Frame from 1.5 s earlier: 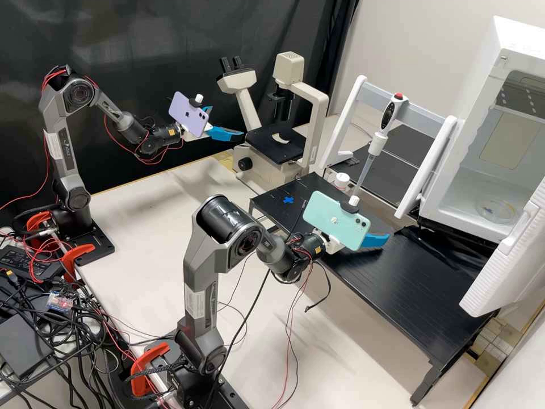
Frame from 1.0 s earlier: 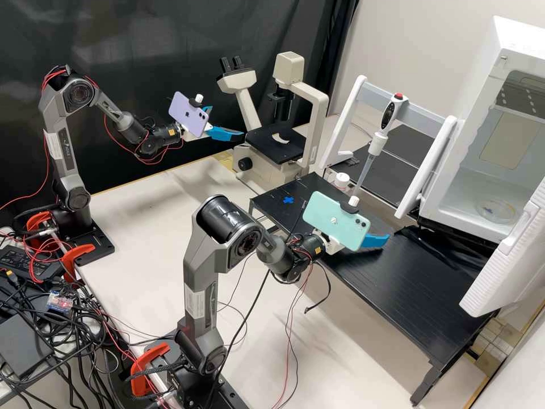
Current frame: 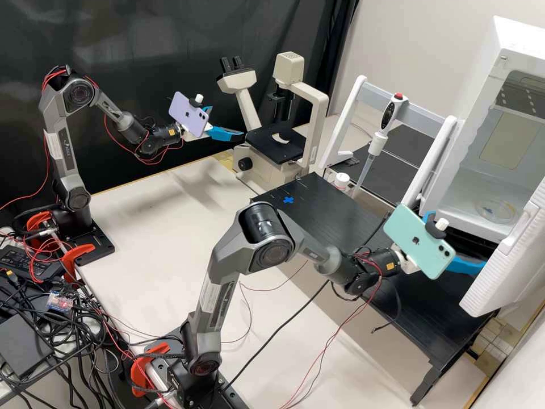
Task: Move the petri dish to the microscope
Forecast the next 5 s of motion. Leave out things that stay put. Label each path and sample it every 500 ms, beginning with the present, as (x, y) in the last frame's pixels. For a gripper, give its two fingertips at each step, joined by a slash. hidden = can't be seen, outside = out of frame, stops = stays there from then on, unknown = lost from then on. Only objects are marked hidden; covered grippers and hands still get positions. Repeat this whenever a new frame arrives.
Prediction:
clear petri dish: (496, 210) (496, 210) (496, 210) (496, 210) (496, 210) (496, 211) (493, 216) (489, 222) (467, 225) (411, 204) (338, 167)
robot's right gripper: (484, 264)/(440, 218) (516, 241)/(471, 195) (522, 223)/(473, 188) (523, 223)/(481, 195) (522, 225)/(481, 197) (522, 225)/(481, 197) (516, 227)/(476, 199) (518, 239)/(475, 209) (501, 246)/(458, 212) (440, 220)/(395, 191) (362, 168)/(317, 154)

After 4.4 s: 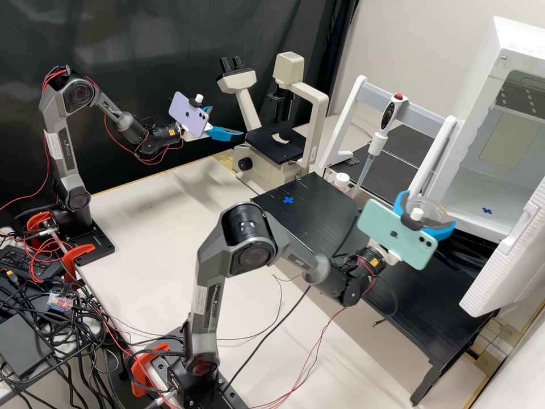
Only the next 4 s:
clear petri dish: (427, 212) (348, 171) (298, 149) hidden hidden hidden hidden hidden (276, 136)
robot's right gripper: (457, 230)/(412, 198) (374, 176)/(329, 160) (317, 142)/(273, 136) (288, 132)/(246, 133) (288, 133)/(250, 134) (295, 135)/(259, 132) (298, 137)/(262, 133) (301, 142)/(258, 137) (293, 150)/(250, 142)

